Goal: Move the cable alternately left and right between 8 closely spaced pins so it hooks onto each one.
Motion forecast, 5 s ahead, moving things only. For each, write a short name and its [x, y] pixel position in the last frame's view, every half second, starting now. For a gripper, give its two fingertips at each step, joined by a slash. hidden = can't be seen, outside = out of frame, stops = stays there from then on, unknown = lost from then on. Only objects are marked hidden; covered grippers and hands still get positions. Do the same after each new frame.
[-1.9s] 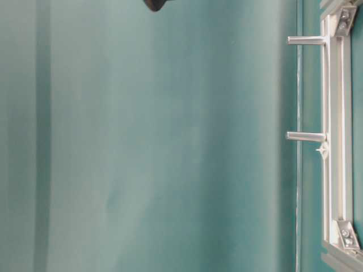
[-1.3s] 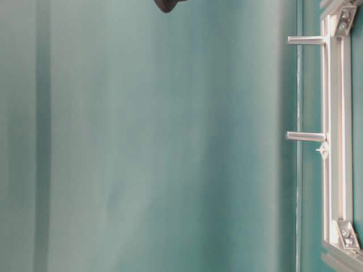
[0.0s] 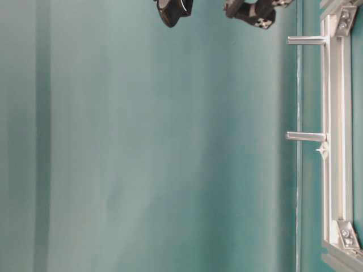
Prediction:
robot's right gripper: outside [348, 30]/[353, 16] [352, 84]/[357, 70] outside outside outside outside outside outside outside outside

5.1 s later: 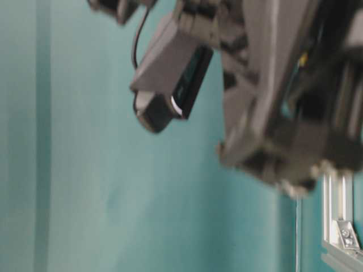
robot's right gripper: outside outside outside outside outside outside outside [361, 195]/outside [353, 203]/[358, 187] [358, 256]/outside outside/[357, 269]

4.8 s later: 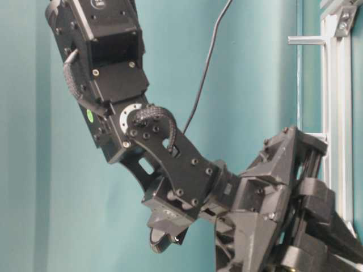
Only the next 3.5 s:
robot's right gripper: outside/[355, 268] outside outside outside outside outside outside outside

